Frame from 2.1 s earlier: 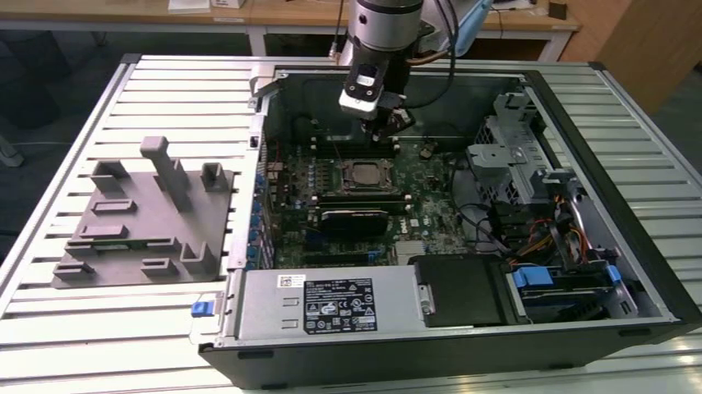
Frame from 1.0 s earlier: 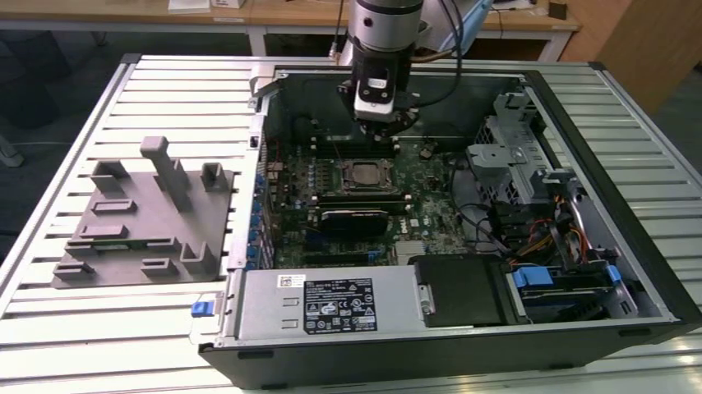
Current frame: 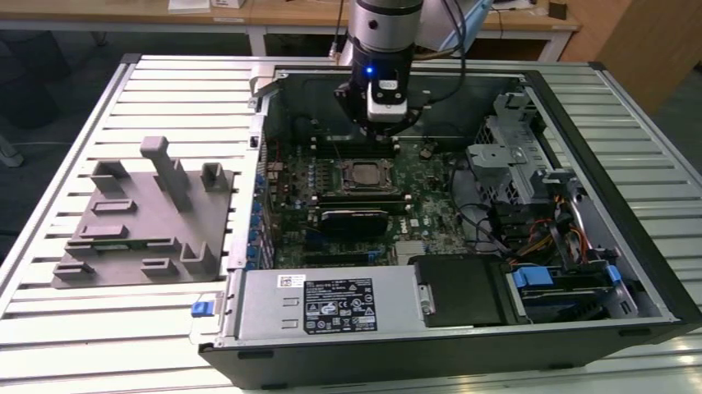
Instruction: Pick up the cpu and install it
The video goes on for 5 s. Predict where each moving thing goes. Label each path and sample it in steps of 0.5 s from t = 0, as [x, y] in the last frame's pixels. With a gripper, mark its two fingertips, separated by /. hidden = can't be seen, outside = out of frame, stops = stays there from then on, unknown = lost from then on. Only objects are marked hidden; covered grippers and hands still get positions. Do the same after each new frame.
gripper: [372, 152]/[371, 152] [372, 152]/[371, 152] [372, 152]/[371, 152] [372, 152]/[371, 152] [372, 152]/[371, 152] [371, 152]/[371, 152] [369, 153]/[369, 153] [360, 153]/[360, 153] [354, 153]/[354, 153] [348, 153]/[347, 153] [344, 153]/[344, 153]

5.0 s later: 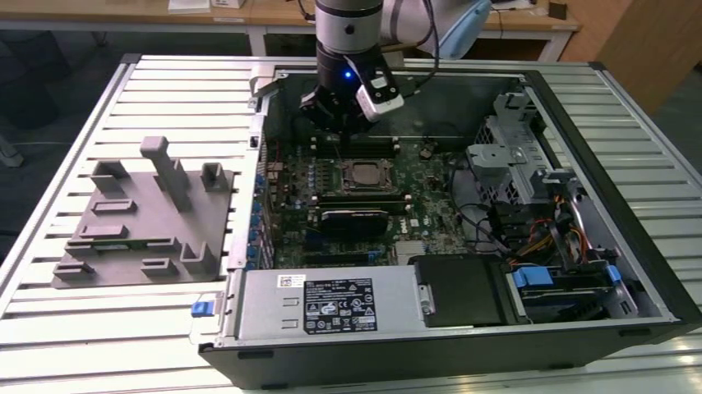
gripper: [344, 153]/[344, 153] [341, 154]/[341, 154] [336, 154]/[336, 154] [332, 154]/[331, 154] [328, 154]/[328, 154] [327, 152]/[327, 152] [326, 149]/[325, 149] [324, 148]/[323, 148] stops

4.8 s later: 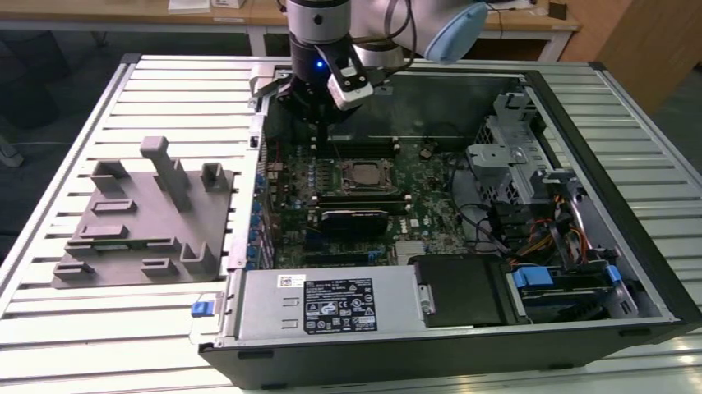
metal CPU socket lever: [337, 152] [338, 152] [342, 149] [352, 150] [361, 152] stops
gripper: [323, 144]/[323, 144] [327, 144]/[327, 144] [338, 144]/[338, 144] [349, 143]/[349, 143] [350, 141]/[349, 141] [351, 143]/[351, 143] [352, 145]/[352, 145] [358, 146]/[357, 146] stops

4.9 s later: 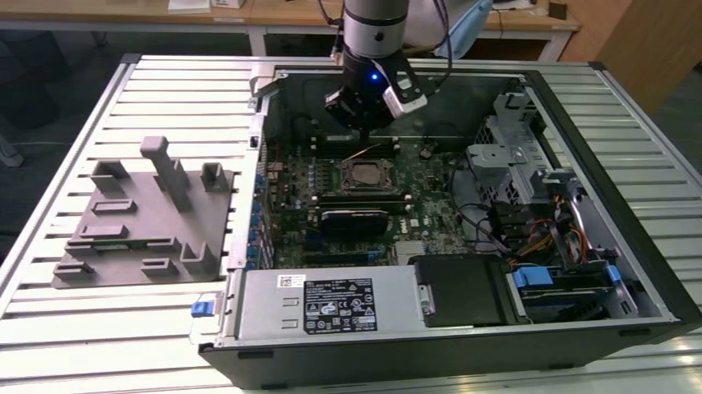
gripper: [362, 148]/[362, 148] [363, 149]/[363, 149] [364, 149]/[364, 149] [366, 150]/[366, 150] [367, 151]/[366, 151] [369, 152]/[368, 152] [370, 154]/[370, 154] [371, 156]/[370, 156] stops

